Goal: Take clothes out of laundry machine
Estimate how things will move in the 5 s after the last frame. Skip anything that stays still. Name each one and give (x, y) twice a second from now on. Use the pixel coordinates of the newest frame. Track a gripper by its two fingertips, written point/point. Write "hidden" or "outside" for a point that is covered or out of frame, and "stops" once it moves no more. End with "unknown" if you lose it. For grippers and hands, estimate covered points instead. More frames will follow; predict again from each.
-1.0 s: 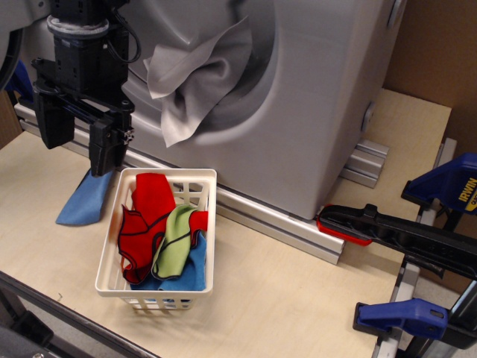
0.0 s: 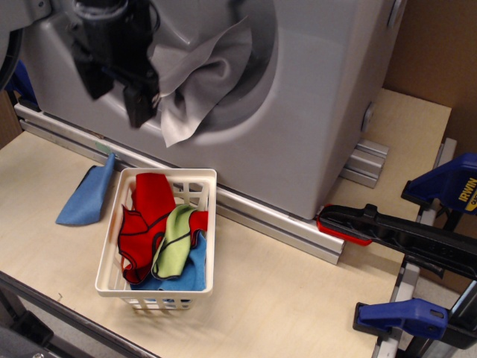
grey cloth: (197, 81) (197, 81) (195, 84) (185, 95) (128, 116) (154, 167) (179, 218) (160, 245) (168, 249) (135, 220) (155, 247)
green cloth with black trim: (174, 242) (174, 242) (174, 242) (174, 242) (174, 242) (174, 242) (174, 242) (176, 246) (184, 248) (176, 251) (176, 251)
teal blue cloth: (179, 268) (179, 268) (179, 268) (179, 268) (179, 268) (179, 268) (179, 268) (180, 269) (183, 274) (176, 278) (176, 278)
black robot gripper: (98, 97)/(139, 125) (136, 67)/(172, 94) (162, 75)/(192, 98) (163, 94)/(176, 102) (110, 116)/(119, 122) (135, 165)/(144, 170) (160, 213)/(169, 218) (141, 245)/(151, 249) (153, 249)/(163, 253) (88, 196)/(127, 214) (90, 149)/(142, 169)

